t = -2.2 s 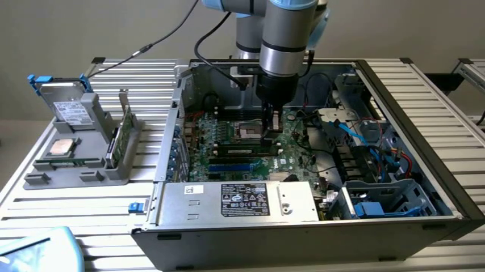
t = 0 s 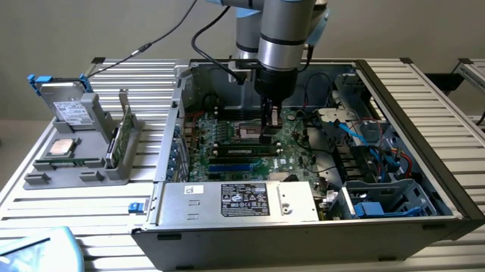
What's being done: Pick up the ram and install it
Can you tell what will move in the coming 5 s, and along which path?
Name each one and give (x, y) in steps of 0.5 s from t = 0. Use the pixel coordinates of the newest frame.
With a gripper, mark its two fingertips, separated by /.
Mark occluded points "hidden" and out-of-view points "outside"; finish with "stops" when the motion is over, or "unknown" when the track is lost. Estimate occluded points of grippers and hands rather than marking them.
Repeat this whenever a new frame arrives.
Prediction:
gripper: (264, 140)/(264, 141) (260, 141)/(260, 141) (255, 141)/(255, 141) (249, 141)/(249, 141) (245, 141)/(245, 141) (244, 143)/(244, 143) (243, 145)/(244, 145) stops

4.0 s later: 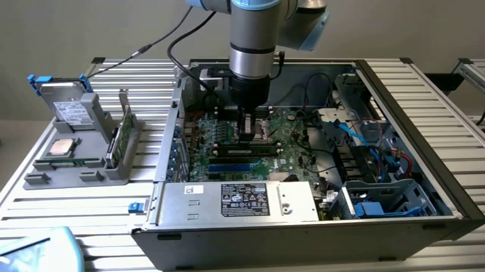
gripper: (243, 147)/(243, 147) (243, 147)/(243, 148) (242, 148)/(242, 148) (243, 147)/(243, 148) (243, 146)/(243, 146) (243, 144)/(243, 144) (244, 142)/(244, 142) (249, 142)/(249, 142) (253, 142)/(253, 142) stops

